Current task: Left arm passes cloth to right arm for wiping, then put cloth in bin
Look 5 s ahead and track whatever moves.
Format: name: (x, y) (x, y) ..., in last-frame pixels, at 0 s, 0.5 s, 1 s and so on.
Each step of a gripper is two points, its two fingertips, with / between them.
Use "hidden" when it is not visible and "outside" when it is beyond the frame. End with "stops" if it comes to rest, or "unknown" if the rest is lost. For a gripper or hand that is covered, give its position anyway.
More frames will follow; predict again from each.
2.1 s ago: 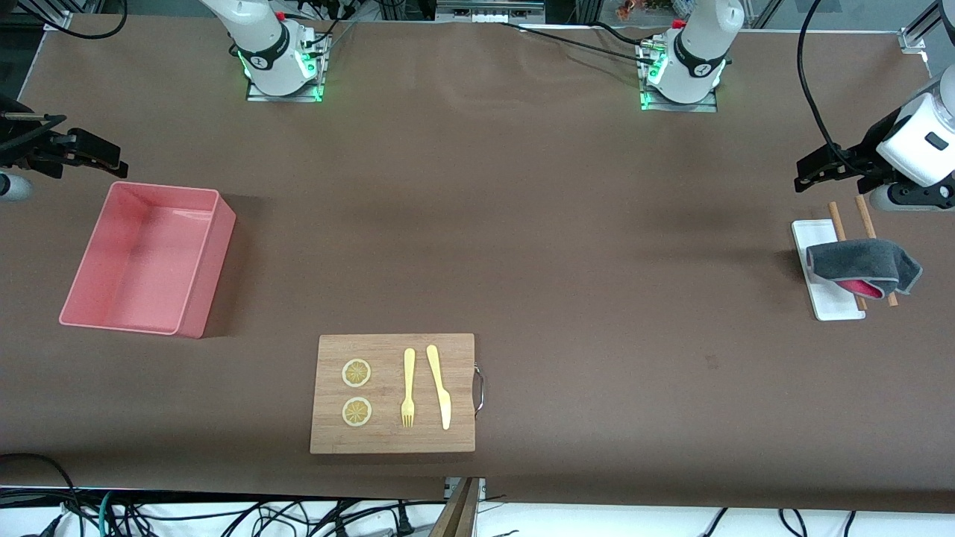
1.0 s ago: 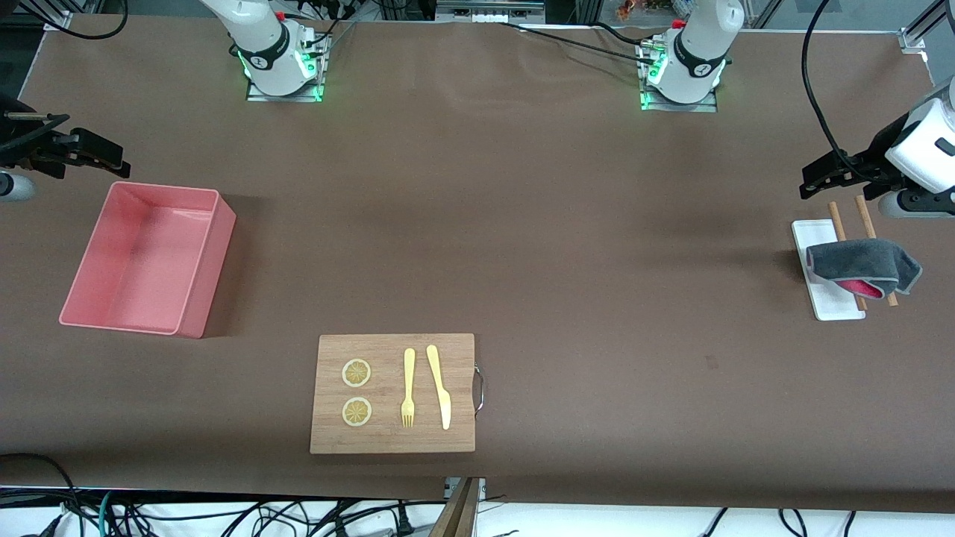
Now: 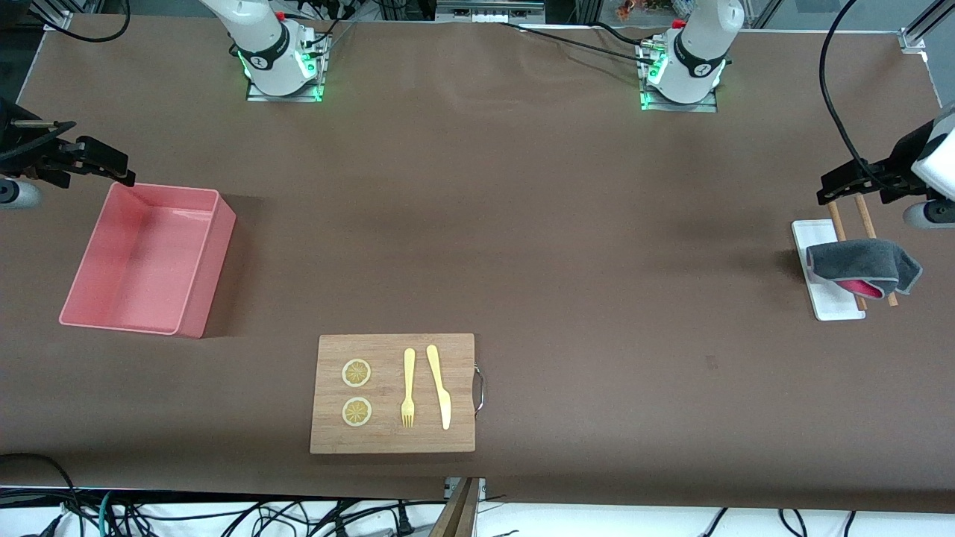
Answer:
grey and pink cloth: (862, 267) (862, 267) (862, 267) (862, 267) (862, 267) (860, 266) (858, 265) (854, 264) (852, 264) (849, 260) (847, 255)
robot's left gripper: (821, 199)/(879, 197) (828, 214)/(882, 209) (846, 253)/(896, 257) (845, 277)/(886, 296) (866, 266)/(897, 300) (868, 272)/(895, 307) (869, 274)/(895, 308) (864, 272)/(888, 307) (856, 273)/(880, 310) (860, 272)/(879, 304) (863, 275)/(876, 298)
robot's right gripper: (70, 182)/(130, 181) (73, 186)/(133, 185) (71, 191)/(131, 190) (71, 191)/(131, 190) (69, 194)/(129, 193) (78, 196)/(136, 194) (89, 204)/(145, 202) (103, 210)/(158, 207) (145, 210)/(198, 209) (240, 209)/(289, 222) (255, 207)/(301, 226)

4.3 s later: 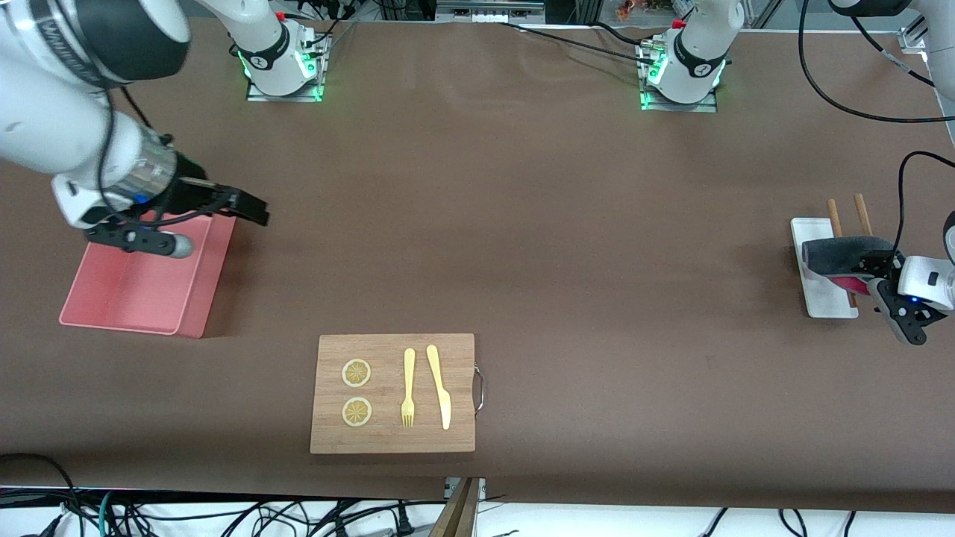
grey and pink cloth: (851, 263) (848, 257) (845, 251) (842, 245) (843, 245) (842, 245) (839, 242) (836, 239) (809, 248) (703, 262) (546, 244)
robot's left gripper: (857, 270)/(879, 306) (863, 274)/(877, 299) (856, 266)/(871, 295) (850, 259)/(864, 288) (856, 260)/(870, 291) (858, 254)/(870, 283) (851, 250)/(861, 275) (854, 261)/(854, 262) (861, 240)/(861, 241) (736, 236)/(737, 237) (550, 220)/(551, 220)
robot's right gripper: (216, 212)/(265, 220) (248, 208)/(296, 224) (262, 207)/(306, 226) (283, 205)/(322, 231) (299, 204)/(337, 232) (303, 203)/(340, 232) (303, 203)/(340, 232) (303, 203)/(340, 232) (306, 202)/(343, 231) (334, 206)/(368, 236) (396, 212)/(427, 243)

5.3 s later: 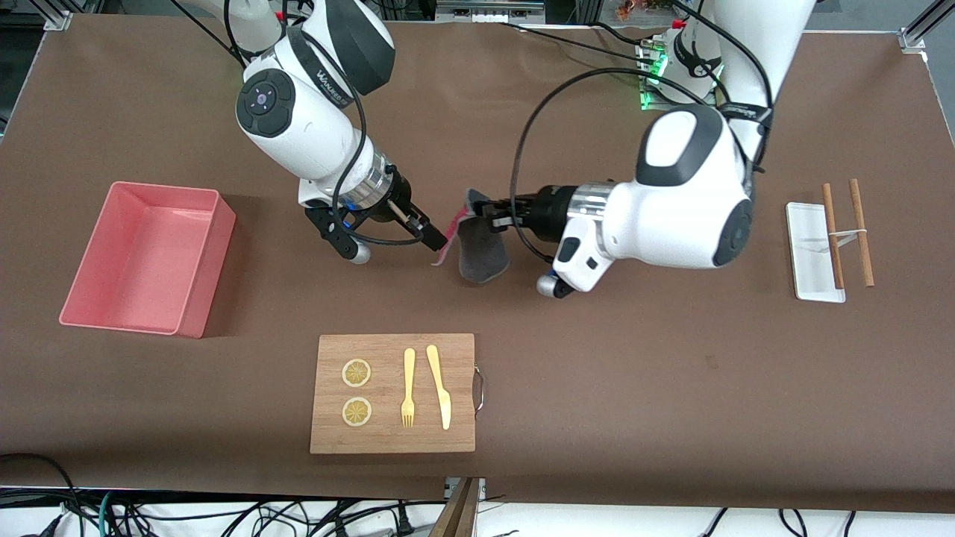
grey and pink cloth: (476, 243) (479, 243) (478, 237) (475, 237) (477, 236) (454, 231) (448, 229) (467, 235) (451, 236) (418, 238) (340, 243)
robot's left gripper: (478, 206)/(479, 205) (461, 204)/(462, 204) (461, 205)/(462, 204) (461, 205)/(462, 204) (461, 205)/(462, 204) (462, 214)/(472, 205) (496, 237)/(527, 206) (578, 242)/(616, 222) (654, 211)/(701, 203) (739, 154)/(795, 154) (771, 189)/(830, 194)
robot's right gripper: (409, 213)/(441, 244) (405, 205)/(438, 236) (410, 207)/(442, 237) (423, 205)/(450, 232) (441, 217)/(444, 220) (442, 219)/(442, 220) (443, 219)/(444, 219) (453, 216)/(454, 217) (440, 217)/(440, 218) (378, 229)/(379, 229) (296, 242)/(297, 242)

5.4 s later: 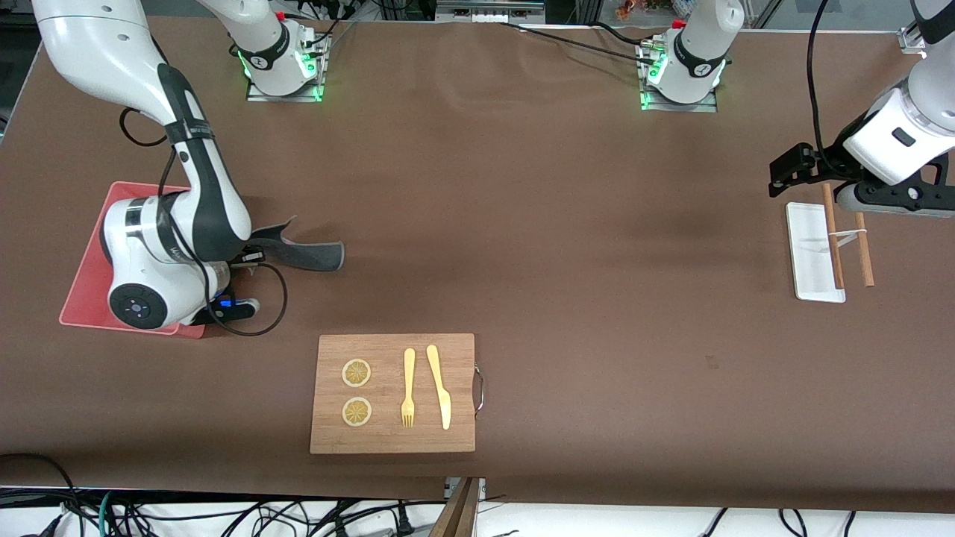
grey and pink cloth: (293, 251) (308, 260) (354, 256) (418, 251) (426, 253) (392, 258) (321, 265) (255, 237) (179, 213) (100, 203) (126, 233)
robot's right gripper: (245, 248)/(246, 248) (281, 261)/(281, 261) (342, 256)/(343, 256) (423, 242)/(423, 243) (432, 248)/(433, 249) (358, 256)/(359, 256) (285, 260)/(286, 260) (220, 225)/(221, 225) (127, 175)/(128, 175) (53, 184)/(54, 184) (76, 218)/(77, 218)

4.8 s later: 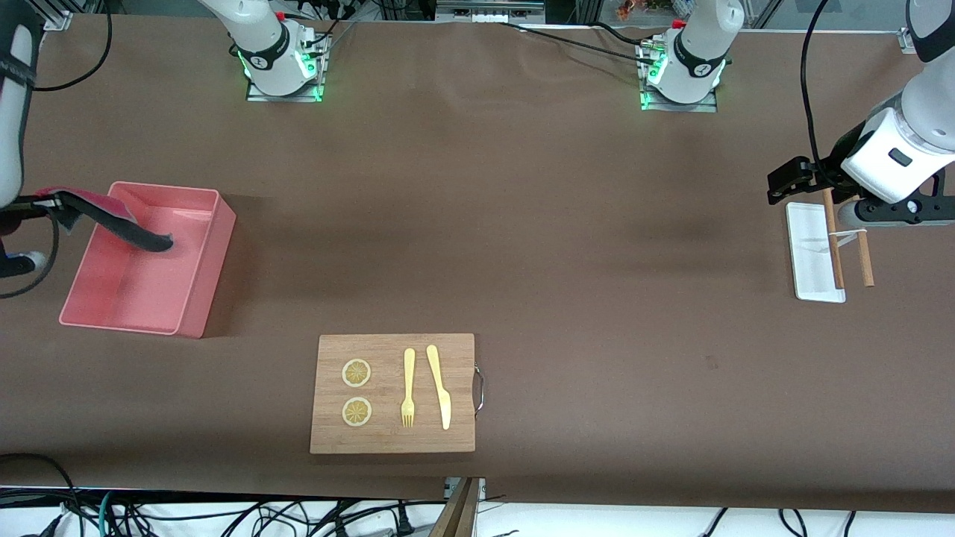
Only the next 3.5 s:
grey and pink cloth: (113, 218) (139, 249) (155, 265) (163, 262) stops
robot's right gripper: (61, 202)/(62, 202) (96, 232)/(97, 232) (138, 248)/(139, 248) (151, 257)/(156, 256) (129, 260)/(162, 254) (113, 254)/(155, 247) (77, 200)/(132, 197) (59, 161)/(121, 155)

